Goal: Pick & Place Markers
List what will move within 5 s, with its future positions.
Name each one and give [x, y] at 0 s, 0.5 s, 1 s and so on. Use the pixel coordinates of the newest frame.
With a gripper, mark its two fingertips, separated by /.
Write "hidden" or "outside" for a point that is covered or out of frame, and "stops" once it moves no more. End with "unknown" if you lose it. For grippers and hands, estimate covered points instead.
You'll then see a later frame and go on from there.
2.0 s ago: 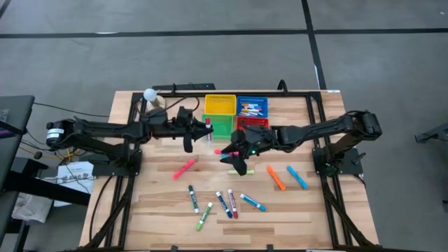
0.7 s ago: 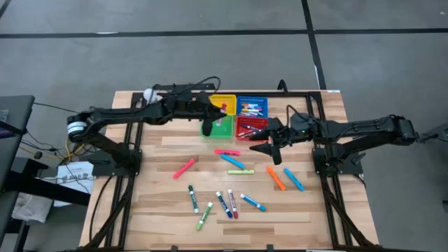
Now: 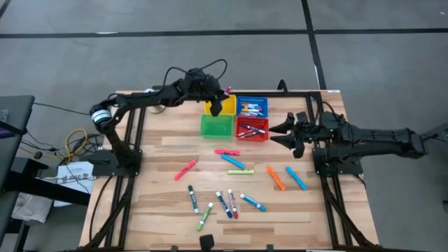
red dry-erase marker: [223, 94] [223, 93] [221, 98] [220, 104] [219, 106] stops
robot's left gripper: [228, 94]/[229, 96] [230, 93]/[230, 95] [228, 99]/[228, 101] [226, 103]/[226, 105] [225, 106]/[225, 108] [224, 104]/[225, 108] [225, 93]/[227, 100] [223, 101]/[225, 108] [227, 144]/[227, 151] [220, 160]/[223, 166] [213, 160]/[218, 162]

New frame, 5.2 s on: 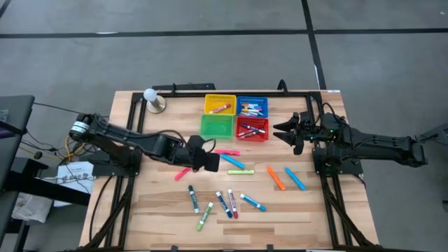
dark green dry-erase marker: [193, 199] [193, 199] [193, 199] hidden hidden hidden [197, 179] [200, 154] [206, 142] [215, 125] [211, 92]
robot's left gripper: [210, 162]/[216, 163] [196, 185]/[203, 184] [192, 199]/[199, 198] [190, 202]/[197, 201] [190, 202]/[196, 201] [193, 196]/[197, 196] [200, 182]/[203, 183] [200, 157]/[201, 159] [206, 144]/[208, 146] [214, 125]/[216, 128] [212, 92]/[213, 95]

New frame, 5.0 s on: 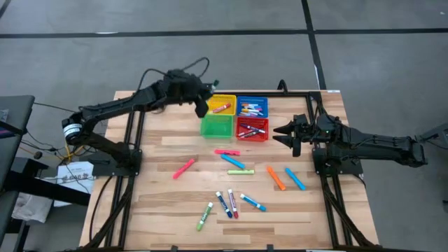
dark green dry-erase marker: [211, 92] [219, 90] [227, 88] [230, 97] [225, 103] [224, 103] [223, 106] stops
robot's left gripper: [212, 92]/[213, 95] [213, 80]/[214, 83] [229, 88]/[230, 91] [231, 97]/[232, 99] [224, 104]/[225, 106] [223, 102]/[223, 105] [222, 107]/[223, 110] [222, 107]/[222, 109] [222, 105]/[223, 110] [225, 94]/[227, 100] [228, 111]/[230, 118]

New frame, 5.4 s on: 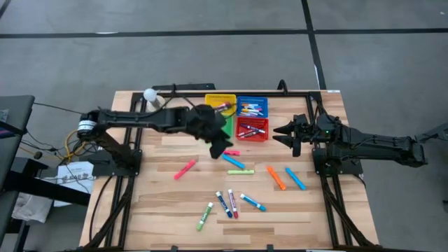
light green dry-erase marker: [204, 216] [204, 216] [204, 216] [204, 216] [204, 216] [205, 217] [207, 217] [207, 218] [205, 209] [205, 199] [207, 186]
robot's left gripper: [231, 138]/[233, 144] [221, 165]/[224, 170] [212, 188]/[218, 192] [205, 209]/[212, 214] [204, 212]/[210, 217] [204, 214]/[210, 219] [205, 217]/[211, 221] [206, 217]/[208, 218] [204, 210]/[206, 212] [205, 200]/[208, 201] [207, 184]/[210, 186]

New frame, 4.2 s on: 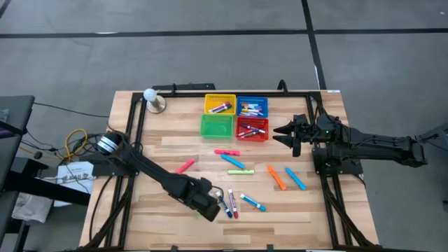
light green dry-erase marker: [204, 204] [206, 194] [208, 180] [211, 166] [214, 147] [214, 127] [216, 110] [216, 99] [224, 103] stops
robot's left gripper: [203, 205]/[205, 207] [206, 194]/[208, 196] [208, 181]/[209, 183] [212, 167]/[213, 170] [214, 146]/[215, 149] [214, 127]/[214, 130] [215, 108]/[216, 112] [219, 96]/[219, 99] [226, 101]/[227, 104] stops

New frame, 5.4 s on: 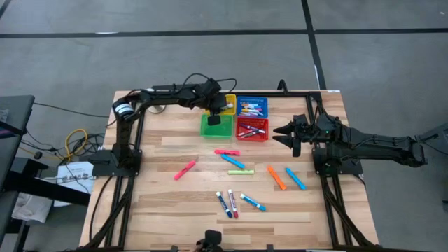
robot's left gripper: [223, 107]/[223, 110] [222, 108]/[222, 111] [222, 106]/[223, 111] [223, 92]/[225, 101] [224, 102]/[226, 111] [226, 131]/[228, 140] [223, 157]/[226, 164] [220, 168]/[224, 171] [222, 178]/[226, 182] [227, 176]/[232, 178] [229, 194]/[236, 193]

